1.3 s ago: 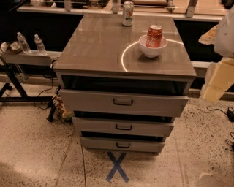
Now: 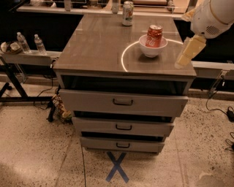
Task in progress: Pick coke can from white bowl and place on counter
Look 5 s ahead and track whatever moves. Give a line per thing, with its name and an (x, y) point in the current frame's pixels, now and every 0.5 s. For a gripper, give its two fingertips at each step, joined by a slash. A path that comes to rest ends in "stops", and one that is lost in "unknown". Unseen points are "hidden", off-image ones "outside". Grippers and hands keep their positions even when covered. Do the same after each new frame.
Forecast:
red coke can: (154, 37) (154, 37) (154, 37) (154, 37) (154, 37) (154, 37) (153, 37) (150, 37) (146, 32) (147, 20) (144, 16)
robot gripper with yellow fingers: (178, 66)/(182, 17) (171, 64)/(178, 19) (157, 56)/(171, 16) (147, 46)/(164, 16) (146, 40)/(158, 23) (145, 42)/(154, 30) (145, 42)/(151, 33) (144, 41)/(148, 32) (140, 34)/(145, 26) (142, 22)/(147, 15) (139, 18)/(143, 11)

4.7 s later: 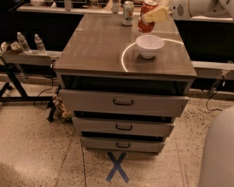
red coke can: (148, 16) (141, 15) (128, 14) (106, 14) (100, 16) (89, 21) (80, 28) (78, 32) (80, 36) stops
robot gripper with yellow fingers: (143, 19)/(147, 11) (137, 18)/(141, 11) (122, 17)/(127, 9) (101, 18)/(105, 10) (95, 19)/(99, 12) (84, 25)/(88, 17) (75, 32)/(79, 24) (72, 35)/(77, 27) (72, 38)/(78, 29) (75, 40)/(85, 19) (83, 33)/(96, 11)

